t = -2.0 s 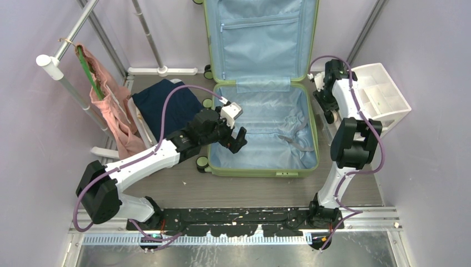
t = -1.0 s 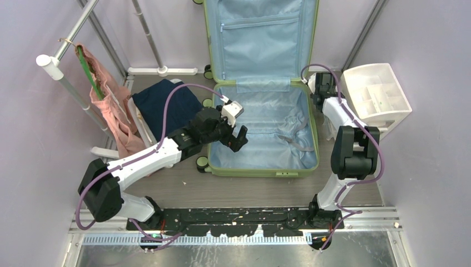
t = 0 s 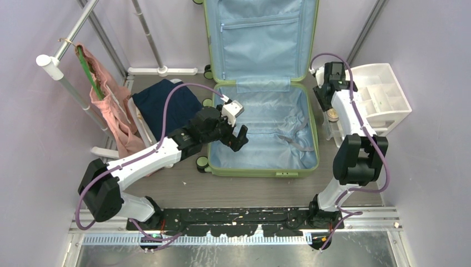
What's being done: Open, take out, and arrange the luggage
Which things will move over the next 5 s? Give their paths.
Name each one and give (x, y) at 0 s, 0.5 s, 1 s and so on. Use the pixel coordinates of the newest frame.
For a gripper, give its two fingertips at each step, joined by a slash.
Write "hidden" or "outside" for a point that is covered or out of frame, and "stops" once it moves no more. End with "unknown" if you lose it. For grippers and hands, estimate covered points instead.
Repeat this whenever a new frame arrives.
white plastic drawer organizer: (368, 104) (368, 104) (368, 104) (369, 104) (369, 104) (369, 104) (369, 104) (369, 104) (369, 104) (366, 103) (358, 100)
robot's left gripper: (232, 125)/(248, 140) (232, 125)/(248, 139) (230, 124)/(247, 138) (229, 123)/(246, 137) (223, 117)/(241, 126) (221, 111)/(238, 116) (212, 108)/(229, 112) (211, 108)/(228, 113) (221, 107)/(235, 110) (246, 112)/(254, 110) (274, 113)/(280, 109)
robot's right gripper: (329, 108)/(340, 103) (319, 112)/(320, 111) (326, 118)/(326, 118) (336, 112)/(340, 111) (319, 112)/(330, 109) (333, 86)/(356, 80) (342, 95)/(356, 94) (346, 98)/(358, 98) (346, 101)/(350, 101) (348, 98)/(349, 99) (349, 91)/(351, 91)

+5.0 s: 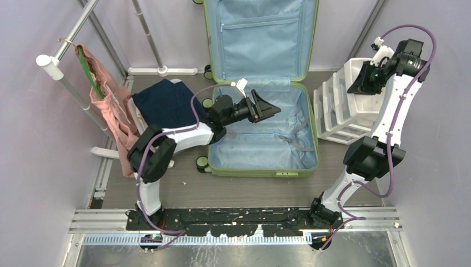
white plastic drawer organizer: (358, 100) (360, 96) (358, 86) (355, 84) (355, 84) (358, 86) (365, 93) (366, 102) (362, 106) (357, 108) (356, 107)
robot's left gripper: (274, 113)/(280, 109) (293, 108)/(298, 102) (305, 101)/(310, 95) (311, 95)/(315, 90) (315, 92)/(319, 87) (319, 94)/(322, 89) (320, 99)/(323, 94) (318, 106)/(321, 98) (314, 104)/(319, 96) (297, 89)/(304, 83) (239, 103)/(251, 102)
robot's right gripper: (349, 91)/(351, 92) (355, 87)/(356, 87) (357, 76)/(358, 77) (354, 76)/(355, 76) (353, 76)/(354, 76) (357, 79)/(359, 79) (360, 86)/(362, 86) (358, 92)/(360, 92) (351, 96)/(352, 96) (339, 98)/(348, 96) (330, 90)/(350, 85)

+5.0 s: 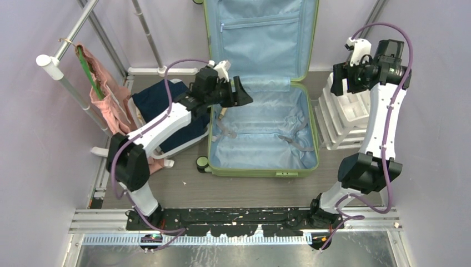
white plastic drawer organizer: (356, 107) (356, 107) (356, 107) (356, 107) (356, 107) (356, 107) (358, 106) (360, 105) (362, 105) stops
robot's left gripper: (242, 102)/(253, 101) (223, 110)/(237, 111) (209, 116)/(226, 116) (200, 120)/(220, 118) (197, 124)/(216, 120) (200, 124)/(219, 121) (206, 119)/(224, 117) (208, 119)/(225, 118) (209, 116)/(226, 116) (214, 107)/(229, 108) (220, 105)/(229, 108)
robot's right gripper: (331, 90)/(351, 85) (309, 105)/(326, 97) (305, 110)/(319, 100) (303, 112)/(317, 101) (305, 115)/(321, 106) (316, 113)/(318, 112) (321, 118)/(322, 118) (321, 121)/(324, 120) (318, 123)/(329, 121) (316, 118)/(331, 114) (304, 106)/(318, 101)

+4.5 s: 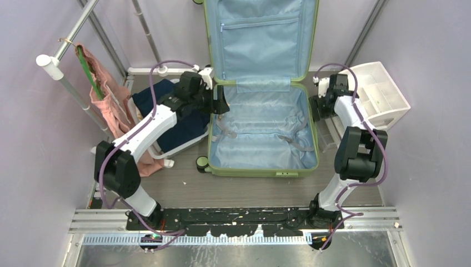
beige cosmetic tube: (224, 111) (224, 111) (224, 111) (224, 111) hidden (249, 100) (262, 102) (267, 99) (274, 96) (318, 112) (324, 124)
robot's left gripper: (214, 107)/(229, 109) (219, 104)/(228, 107) (221, 111)/(227, 115) (221, 113)/(225, 115) (225, 115)/(226, 115) (248, 105)/(248, 105) (265, 104)/(265, 104) (266, 105)/(267, 104) (257, 112)/(265, 108) (228, 111)/(241, 112) (221, 112)/(234, 113)
robot's right gripper: (316, 120)/(330, 116) (305, 105)/(319, 101) (297, 110)/(310, 107) (296, 111)/(308, 109) (294, 107)/(305, 103) (282, 99)/(289, 99) (269, 90)/(276, 94) (261, 95)/(264, 96) (268, 91)/(269, 91) (314, 104)/(317, 103) (320, 116)/(327, 113)

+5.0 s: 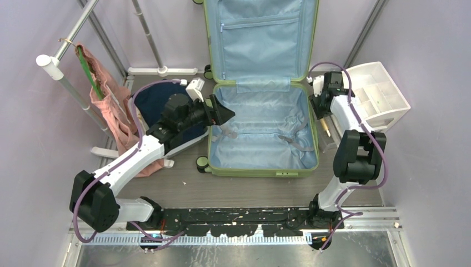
robot's left gripper: (221, 112)/(234, 113) (217, 112)/(231, 112) (218, 113)/(231, 112) (218, 113)/(231, 111) (217, 113)/(230, 111) (216, 113)/(229, 111) (205, 93)/(221, 93) (180, 75)/(201, 75) (182, 87)/(201, 85) stops
robot's right gripper: (319, 117)/(328, 114) (322, 126)/(325, 126) (317, 135)/(317, 135) (318, 129)/(319, 129) (326, 127)/(329, 126) (325, 126)/(333, 123) (324, 92)/(347, 83) (326, 68)/(353, 68) (330, 62)/(356, 70) (327, 59)/(350, 69) (329, 58)/(352, 68)

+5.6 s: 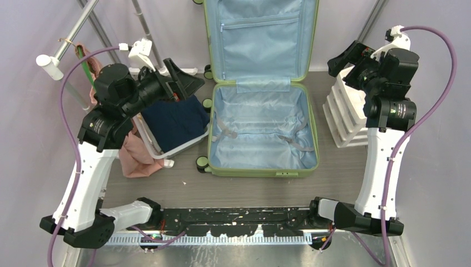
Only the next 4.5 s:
robot's left gripper: (185, 82)/(203, 80) (184, 82)/(201, 80) (172, 80)/(193, 80) stops

